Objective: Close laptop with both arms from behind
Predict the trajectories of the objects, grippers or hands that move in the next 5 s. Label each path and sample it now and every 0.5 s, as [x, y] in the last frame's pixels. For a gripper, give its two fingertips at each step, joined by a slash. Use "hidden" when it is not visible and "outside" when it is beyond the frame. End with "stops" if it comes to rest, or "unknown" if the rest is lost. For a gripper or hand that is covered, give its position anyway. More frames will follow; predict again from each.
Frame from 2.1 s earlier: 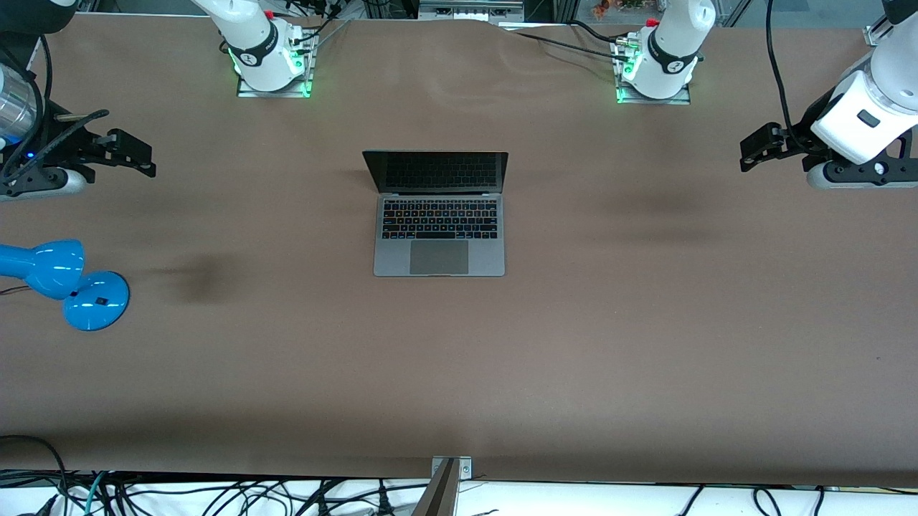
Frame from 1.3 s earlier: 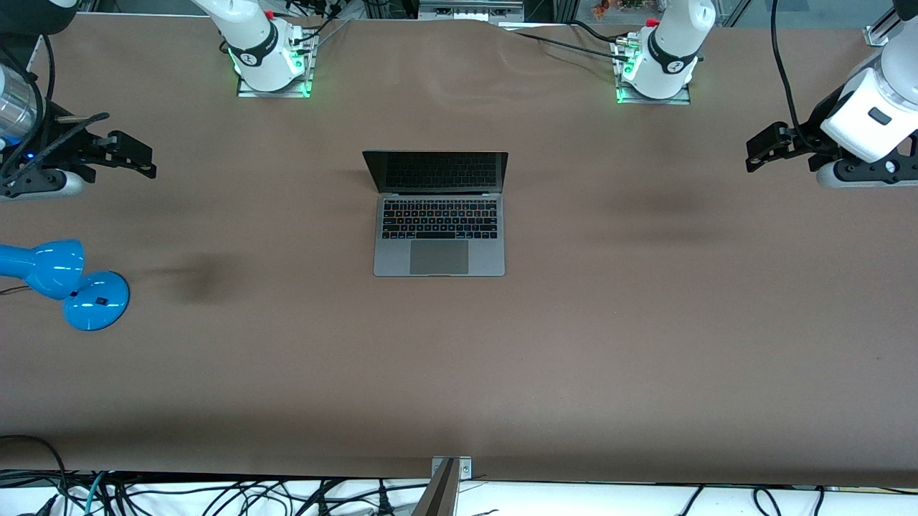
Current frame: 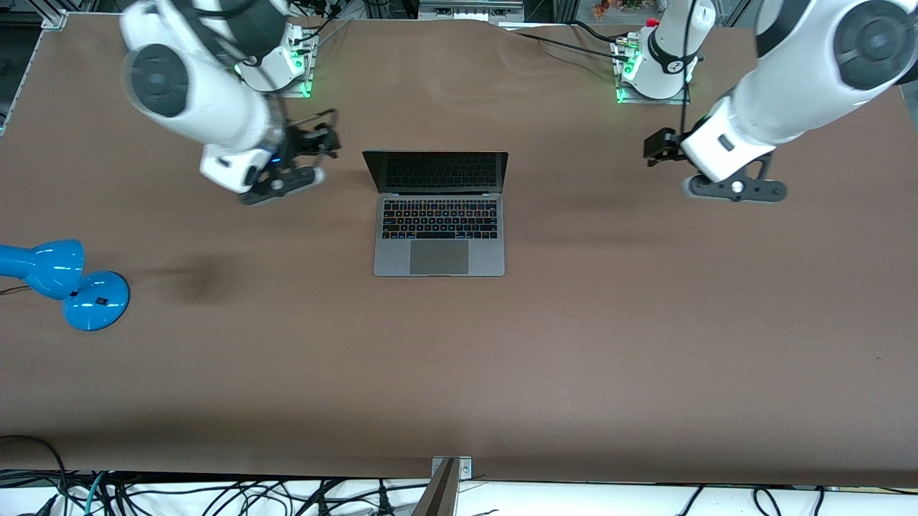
grey laptop: [438, 214] [438, 214] [438, 214] [438, 214] [438, 216] [438, 222] [438, 231] stops
robot's left gripper: [653, 159]/[707, 162] [595, 153]/[646, 153] [527, 131]/[573, 121] [487, 120]/[511, 112] [483, 127]/[483, 127] [478, 134]/[479, 134] [486, 161]/[487, 161] [490, 194]/[491, 194] [491, 219]/[491, 219] [489, 230]/[489, 229] [489, 239]/[490, 239]
robot's right gripper: [295, 167]/[333, 154] [357, 134]/[368, 132] [369, 124]/[370, 123] [378, 127]/[380, 126] [385, 142]/[386, 142] [379, 165]/[380, 165] [375, 190]/[376, 190] [372, 214]/[374, 214] [373, 240]/[375, 240] [383, 258]/[385, 257] [384, 267]/[386, 267]

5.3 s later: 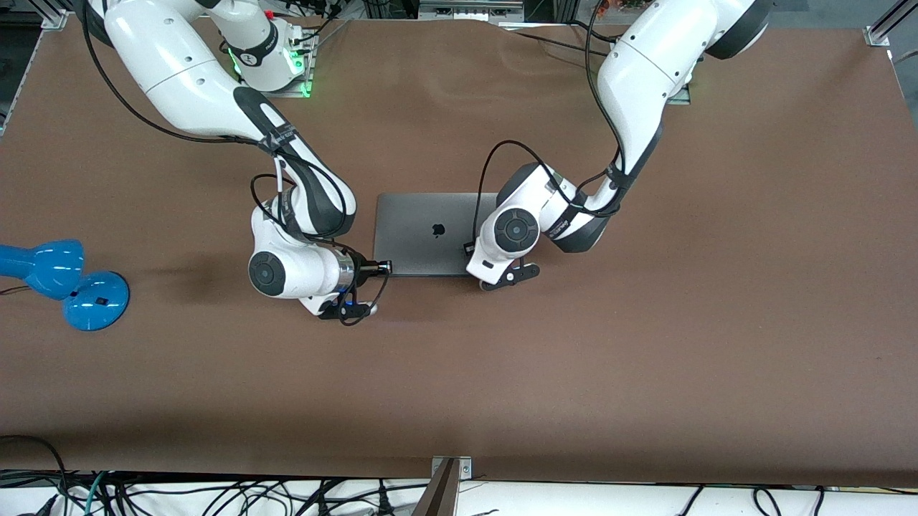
robot's left gripper: [490, 242]/[491, 242] [490, 244]/[490, 244] [481, 247]/[503, 240] [503, 228]/[545, 220] [543, 220]/[590, 212] [623, 197]/[676, 193] [676, 173]/[733, 171] [677, 136]/[735, 134] [692, 130]/[751, 135] [670, 145]/[729, 151] [668, 146]/[729, 151]
robot's right gripper: [384, 269]/[386, 269] [386, 274]/[387, 274] [384, 276]/[390, 276] [339, 256]/[373, 250] [223, 210]/[272, 205] [137, 176]/[193, 177] [79, 165]/[138, 168] [61, 163]/[119, 167] stops

